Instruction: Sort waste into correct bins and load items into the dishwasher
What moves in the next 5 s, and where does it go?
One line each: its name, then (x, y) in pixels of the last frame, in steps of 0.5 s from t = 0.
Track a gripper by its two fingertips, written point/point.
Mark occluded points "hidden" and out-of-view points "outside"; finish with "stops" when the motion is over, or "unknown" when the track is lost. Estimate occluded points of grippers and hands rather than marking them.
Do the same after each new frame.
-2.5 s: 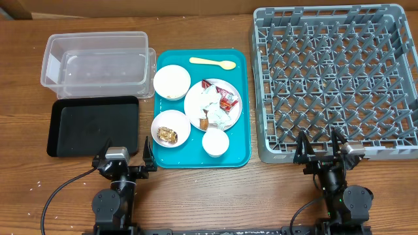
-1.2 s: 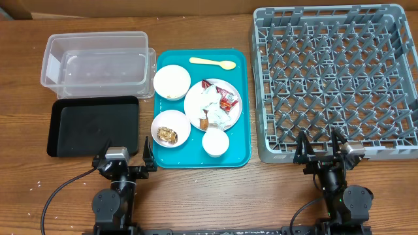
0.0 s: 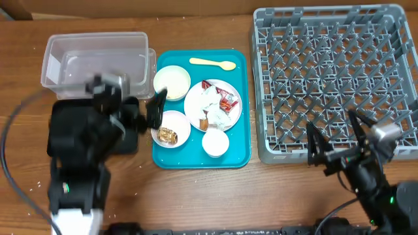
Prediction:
crumpled white napkin: (214, 107) (214, 107) (214, 107) (212, 110) (211, 107) (206, 74) (118, 45) (116, 70) stops
red snack wrapper: (221, 96) (221, 96) (221, 96) (226, 98) (227, 99) (232, 62) (136, 14) (125, 43) (125, 54) stops
robot's left gripper: (128, 76)/(165, 88) (199, 42)/(226, 58) (207, 74)/(231, 88) (205, 95)/(218, 100) (212, 95)/(212, 95) (209, 54)/(209, 54) (108, 25)/(108, 25) (91, 46)/(114, 40) (95, 37)/(121, 31) (164, 42)/(188, 45) (190, 67)/(203, 68)
robot's right gripper: (308, 121)/(348, 108) (297, 115)/(332, 108) (297, 124)/(332, 120) (297, 123)/(331, 120) (294, 121)/(327, 118) (294, 120)/(327, 118) (294, 120)/(327, 118) (292, 118)/(324, 117) stops

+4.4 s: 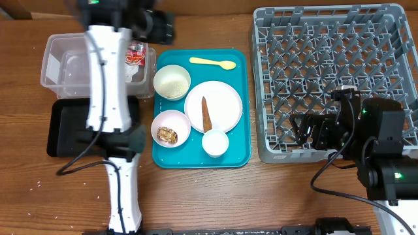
white bowl: (172, 82) (172, 82) (172, 82) (172, 77) (171, 79) (173, 69) (163, 70) (128, 100) (108, 118) (107, 113) (103, 107)
white rice: (172, 84) (172, 84) (172, 84) (172, 80) (171, 81) (172, 71) (162, 73) (125, 103) (103, 122) (100, 123) (100, 128)
robot's left gripper: (151, 36)/(177, 38) (187, 64)/(202, 65) (187, 79)/(197, 80) (191, 77)/(192, 77) (191, 79)/(191, 79) (190, 66)/(190, 66) (186, 60)/(186, 60) (142, 88)/(143, 88) (117, 111)/(117, 111) (108, 109)/(108, 109) (101, 101)/(101, 101)

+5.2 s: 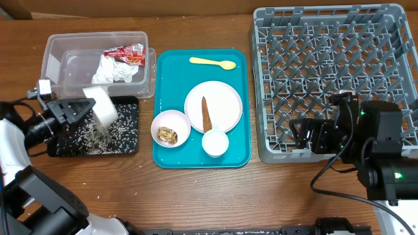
white bowl: (101, 106) (89, 105) (88, 104) (90, 100) (105, 93) (136, 86) (166, 79) hidden hidden (178, 76) (178, 76)
pink bowl: (170, 129) (170, 129) (170, 129) (170, 129) (170, 129) (170, 129) (170, 129) (170, 129) (170, 129) (170, 127) (168, 115)
brown food scrap: (167, 135) (167, 135) (167, 135) (167, 135) (167, 135) (167, 135) (167, 135) (167, 135) (167, 135) (166, 134) (162, 123)
robot's left gripper: (94, 101)/(94, 101) (81, 102)/(81, 102) (79, 100)/(79, 100) (78, 98)/(77, 98) (117, 70)/(117, 70) (212, 66)/(212, 66) (194, 85)/(194, 85) (171, 74)/(202, 85) (176, 103)/(204, 105) (187, 124)/(194, 124) (187, 127)/(187, 127)

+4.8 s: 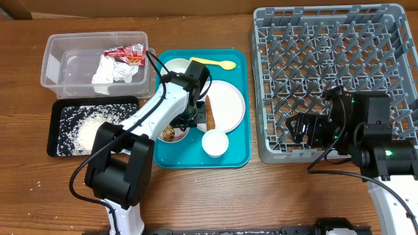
pink bowl: (170, 124) (165, 102) (140, 105) (116, 108) (111, 114) (136, 105) (161, 114) (170, 131) stops
brown food scrap: (165, 133) (157, 109) hidden hidden (112, 143) (112, 143) (112, 143) (112, 143) hidden (112, 143) (112, 143)
robot's left gripper: (190, 125)/(190, 125) (184, 103)/(184, 103) (123, 89)/(123, 89) (116, 108)/(116, 108) (107, 114)/(107, 114) (113, 96)/(113, 96) (188, 126)/(188, 126) (181, 135)/(190, 137) (189, 88)/(213, 94) (201, 108)/(217, 111) (208, 111)/(211, 111)

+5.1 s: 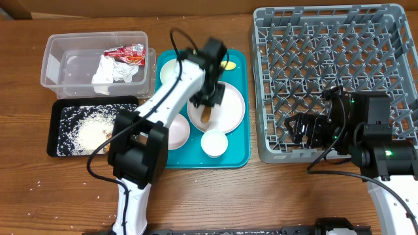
carrot: (207, 107) (147, 84) (104, 129) (97, 140) stops
robot's left gripper: (208, 104)/(211, 104) (142, 74)/(146, 74) (96, 130)/(99, 127) (85, 139)/(95, 126) (77, 109)/(93, 94) (71, 109)/(98, 88) stops
robot's right gripper: (286, 122)/(317, 124) (286, 123)/(317, 124) (286, 123)/(317, 124) (286, 121)/(316, 122) (222, 90)/(248, 82) (172, 117)/(190, 112) (183, 126)/(193, 123) (189, 124)/(189, 124) (245, 41)/(245, 41) outside (306, 22)/(306, 22)

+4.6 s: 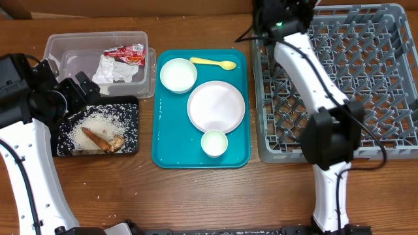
white bowl: (178, 76) (178, 76) (178, 76) (178, 76) (178, 76) (178, 76) (185, 71) (217, 46) (236, 31) hidden (302, 66)
pink bowl: hidden hidden (278, 34) (271, 48) stops
robot's right gripper: (317, 0)/(317, 0) (304, 24)/(304, 24) (275, 34)/(288, 31) (234, 51)/(255, 42) (189, 69)/(202, 66) (193, 76)/(202, 76) (195, 78)/(199, 78) (203, 72)/(203, 72) (344, 37)/(344, 37) (324, 63)/(324, 63) (318, 72)/(318, 72)

